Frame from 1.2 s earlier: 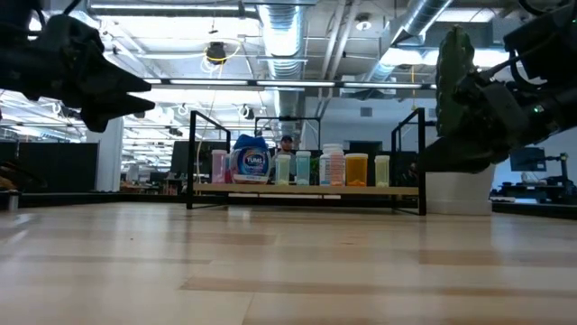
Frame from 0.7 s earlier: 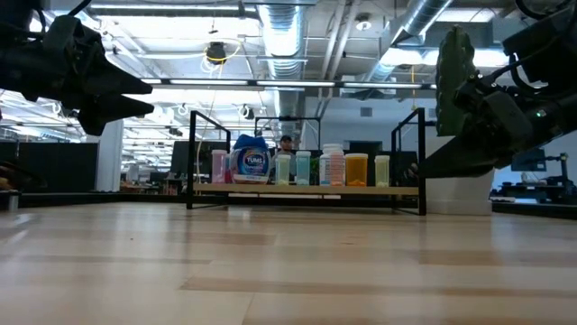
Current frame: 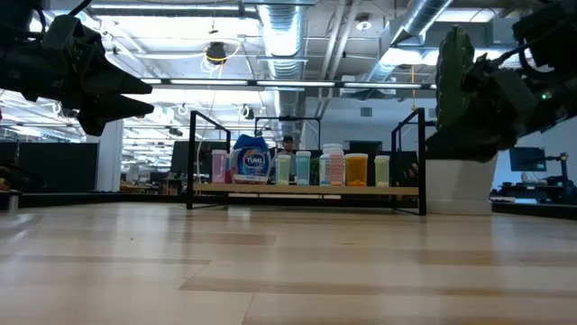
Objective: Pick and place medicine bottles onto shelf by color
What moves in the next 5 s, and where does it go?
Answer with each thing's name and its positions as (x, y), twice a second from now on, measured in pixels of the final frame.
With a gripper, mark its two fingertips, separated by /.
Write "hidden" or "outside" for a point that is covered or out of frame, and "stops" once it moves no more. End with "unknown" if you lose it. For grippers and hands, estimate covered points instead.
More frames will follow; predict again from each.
robot's left gripper: (153, 109)/(151, 93) (153, 108)/(151, 92) (151, 88)/(148, 67) (153, 88)/(152, 68) (154, 97)/(159, 81) (149, 103)/(158, 90) stops
robot's right gripper: (421, 145)/(420, 157) (431, 91)/(427, 113) (444, 41)/(436, 70) (447, 35)/(444, 62) (449, 44)/(451, 68) (448, 50)/(452, 73) (448, 50)/(452, 73) (446, 47)/(440, 71) (476, 35)/(451, 62) (483, 53)/(455, 72) (459, 80)/(444, 95)

